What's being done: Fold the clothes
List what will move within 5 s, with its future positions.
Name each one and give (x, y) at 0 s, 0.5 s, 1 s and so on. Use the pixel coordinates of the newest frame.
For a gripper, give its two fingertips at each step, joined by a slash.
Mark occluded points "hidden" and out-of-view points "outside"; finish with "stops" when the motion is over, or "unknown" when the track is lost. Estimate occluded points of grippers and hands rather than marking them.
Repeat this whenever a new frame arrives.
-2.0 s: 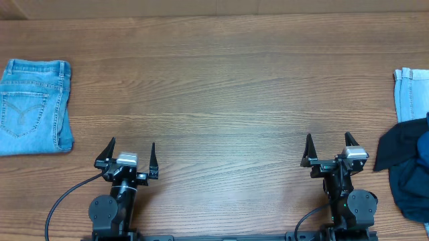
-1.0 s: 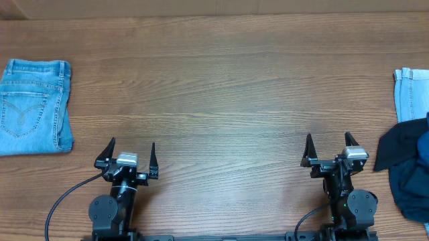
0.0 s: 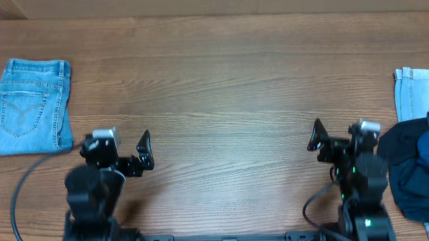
blue t-shirt: (426, 147) (426, 147) (426, 147) (426, 147) (401, 133) (276, 63) (253, 60) (253, 60) (253, 60) (267, 67) (297, 58)
robot's left gripper: (110, 134)/(148, 133) (110, 121)/(148, 118) (111, 118)/(149, 115) (114, 118)/(150, 115) (114, 116)/(150, 113) (114, 117)/(150, 113) stops
robot's right gripper: (314, 122)/(351, 126) outside outside outside outside (293, 65)/(310, 65) (286, 78)/(307, 72) (249, 75)/(268, 57) (260, 66)/(261, 65) outside outside

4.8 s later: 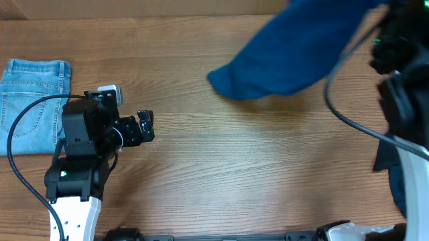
blue t-shirt: (298, 48) (295, 74) (289, 68) (280, 66) (257, 76) (249, 82) (225, 99) (195, 117) (168, 119) (144, 95) (144, 95)
robot's left gripper: (117, 119)/(152, 114) (118, 119)/(153, 114) (124, 113)/(158, 110) (141, 105)/(169, 107) (240, 93)/(265, 115) (244, 98)/(269, 118) (253, 86)/(260, 91) (142, 90)/(142, 90) (115, 63)/(115, 63) outside outside
robot's right gripper: outside outside outside outside outside outside outside outside (317, 77)/(342, 84) (248, 101)/(267, 94) (235, 133)/(249, 127)

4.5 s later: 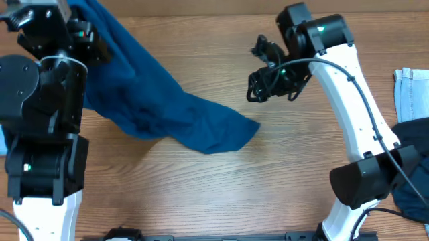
blue t-shirt: (144, 95) (144, 95) (144, 95) (144, 95) (144, 95) (144, 95) (182, 70) (186, 78) (168, 82) (147, 82) (139, 81)
robot's left gripper: outside outside outside outside (74, 0)/(74, 0) (76, 3)/(76, 3) (56, 1)/(56, 1) (40, 13)/(40, 13) (46, 16)/(46, 16) outside outside
robot's right gripper: (248, 101)/(267, 94) (235, 133)/(249, 127) (233, 129)/(248, 129) (232, 129)/(247, 131) (233, 126)/(243, 128) (236, 125)/(236, 125) (330, 23)/(330, 23) (370, 24)/(372, 26) (251, 89)/(271, 84) (178, 148)/(189, 134) (161, 140)/(166, 131)

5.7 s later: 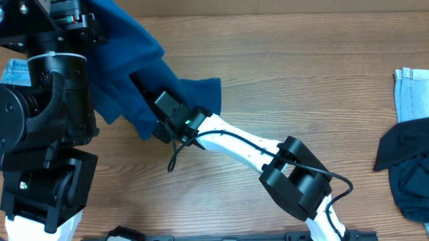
blue t-shirt: (133, 74) (137, 75) (149, 78) (153, 79) (129, 70) (138, 66) (164, 71) (175, 82) (175, 73) stops
robot's right gripper: (153, 128)/(161, 116) (155, 145)/(166, 130) (129, 141)/(136, 131) (155, 130)/(155, 130) (143, 131)/(145, 128) (160, 132)/(170, 121) (203, 94)/(215, 89) (170, 144)/(179, 133) (158, 117)/(170, 106) (175, 107)/(193, 99) (192, 116)/(212, 113)

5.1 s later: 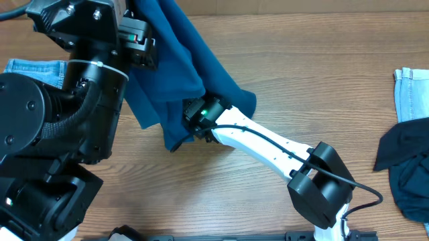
blue t-shirt: (176, 72) (180, 72) (160, 74) (181, 77) (179, 67) (161, 75) (169, 74) (203, 81) (227, 94) (211, 52) (209, 40)
robot's left gripper: outside outside outside outside outside outside outside (108, 11)/(108, 11) (72, 25)/(73, 25) outside (136, 69)/(136, 69)
robot's right gripper: (196, 118)/(216, 117) (208, 102)/(228, 108) (234, 110)/(234, 110) (221, 119)/(221, 119) (211, 118)/(230, 114) (193, 104)/(209, 102) (250, 84)/(250, 84) (377, 44)/(377, 44) (387, 40)/(387, 40) outside (329, 70)/(329, 70)

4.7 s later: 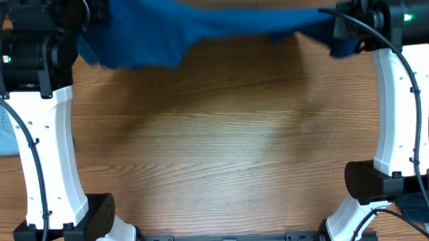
blue t-shirt: (201, 28) (214, 48) (226, 68) (236, 82) (246, 76) (250, 80) (232, 59) (229, 36) (239, 76) (241, 85) (239, 88)
robot's left gripper: outside (139, 65)/(139, 65) (171, 85)/(171, 85) (171, 79)/(171, 80) (144, 22)/(144, 22) (98, 28)/(98, 28) outside (136, 34)/(136, 34) (168, 98)/(168, 98) (173, 131)/(173, 131) (148, 112)/(149, 111)
robot's right gripper: (356, 25)/(356, 25) (324, 79)/(324, 79) (327, 106)/(327, 106) (323, 99)/(323, 99) (360, 13)/(360, 13) (410, 25)/(410, 25) outside (349, 38)/(349, 38) (326, 114)/(326, 114) (333, 136)/(333, 136) (356, 126)/(359, 126)

